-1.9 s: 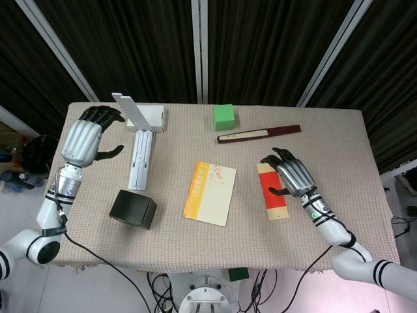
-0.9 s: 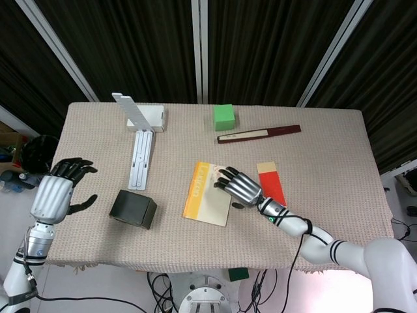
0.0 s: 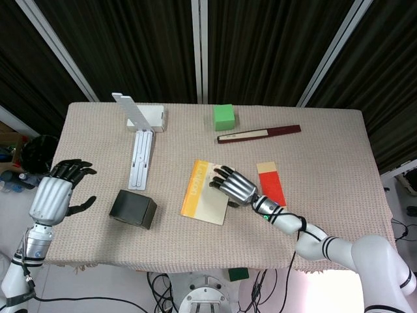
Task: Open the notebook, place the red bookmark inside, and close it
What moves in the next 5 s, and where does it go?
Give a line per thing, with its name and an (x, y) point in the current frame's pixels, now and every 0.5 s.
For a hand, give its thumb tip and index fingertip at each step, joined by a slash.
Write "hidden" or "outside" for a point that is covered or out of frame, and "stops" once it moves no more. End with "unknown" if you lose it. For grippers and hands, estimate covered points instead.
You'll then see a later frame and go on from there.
yellow and cream notebook: (207, 192) (205, 190) (202, 188) (198, 186) (196, 186) (204, 190) (227, 195) (238, 196) (232, 197) (223, 198) (221, 198)
left robot hand: (96, 197)/(96, 172) (97, 197)/(98, 173) (98, 196)/(100, 172) (98, 196)/(98, 173) (97, 197)/(98, 174) (99, 196)/(100, 173) (104, 195)/(106, 171) (108, 194)/(109, 171) (107, 195)/(108, 171) (105, 195)/(106, 173) (104, 197)/(105, 174)
right robot hand: (226, 202)/(210, 185) (223, 200)/(208, 182) (219, 197)/(208, 183) (213, 196)/(203, 185) (210, 196)/(199, 190) (219, 198)/(208, 193) (242, 200)/(232, 196) (236, 198)/(228, 196) (203, 203)/(193, 204) (178, 202)/(164, 201) (187, 196)/(168, 189)

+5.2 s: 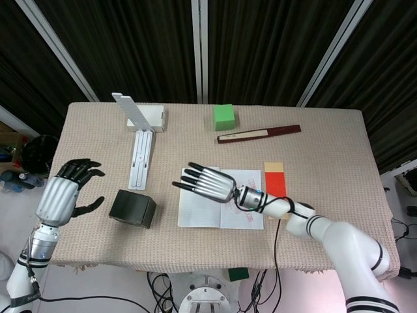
red bookmark with tan ends: (276, 191) (276, 191) (276, 191) (276, 191) (277, 191) (280, 191) (275, 190) (254, 188) (231, 197) stops
right robot hand: (194, 194)/(173, 183) (273, 198)/(255, 180) (280, 199)/(269, 191) (275, 200)/(264, 197) (273, 201)/(263, 199) (276, 202)/(266, 200) (270, 201)/(260, 199) (251, 201)/(240, 199) (229, 208)/(219, 207) (227, 209)/(214, 207) (228, 210)/(212, 206)

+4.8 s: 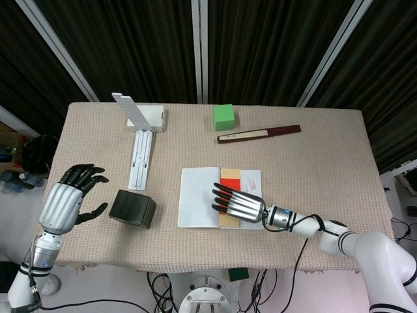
right robot hand: (227, 209)/(212, 206) (229, 210)/(212, 207) (235, 209)/(216, 202) (256, 200)/(235, 184) (253, 200)/(233, 184) (246, 202)/(227, 186) (245, 203)/(224, 188) (244, 204)/(224, 189) (246, 203)/(225, 187) (224, 225)/(204, 217) (202, 227)/(183, 218)

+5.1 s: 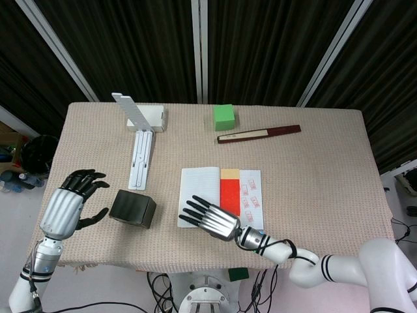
yellow and cream notebook: (221, 198) (221, 198) (216, 195) (220, 193) (225, 192) (232, 192) (236, 194) (236, 196) (235, 196) (232, 196) (229, 196)
left robot hand: (108, 209)/(109, 186) (106, 208)/(108, 185) (104, 209)/(106, 186) (105, 209)/(106, 186) (105, 209)/(107, 186) (106, 210)/(107, 187) (108, 210)/(109, 187) (110, 211)/(112, 188) (111, 211)/(112, 188) (108, 210)/(109, 188) (93, 210)/(93, 188)
right robot hand: (198, 226)/(179, 217) (192, 222)/(174, 212) (190, 217)/(170, 207) (194, 215)/(174, 203) (197, 212)/(174, 198) (207, 211)/(181, 194) (231, 212)/(207, 192) (262, 205)/(245, 182) (274, 193)/(261, 168) (264, 184)/(252, 163) (291, 188)/(285, 160)

